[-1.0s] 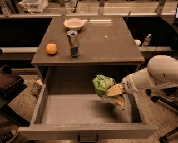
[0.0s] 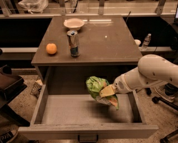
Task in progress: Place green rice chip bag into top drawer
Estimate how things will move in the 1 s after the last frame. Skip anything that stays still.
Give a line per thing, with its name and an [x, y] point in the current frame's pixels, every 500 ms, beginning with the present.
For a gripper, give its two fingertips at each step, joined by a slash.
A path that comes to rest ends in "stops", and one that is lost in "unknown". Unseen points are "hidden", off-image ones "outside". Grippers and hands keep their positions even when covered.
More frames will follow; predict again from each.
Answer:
green rice chip bag: [102, 92] [103, 94] [102, 103]
robot gripper: [97, 98]/[98, 96] [97, 97]/[98, 96] [92, 96]/[97, 99]

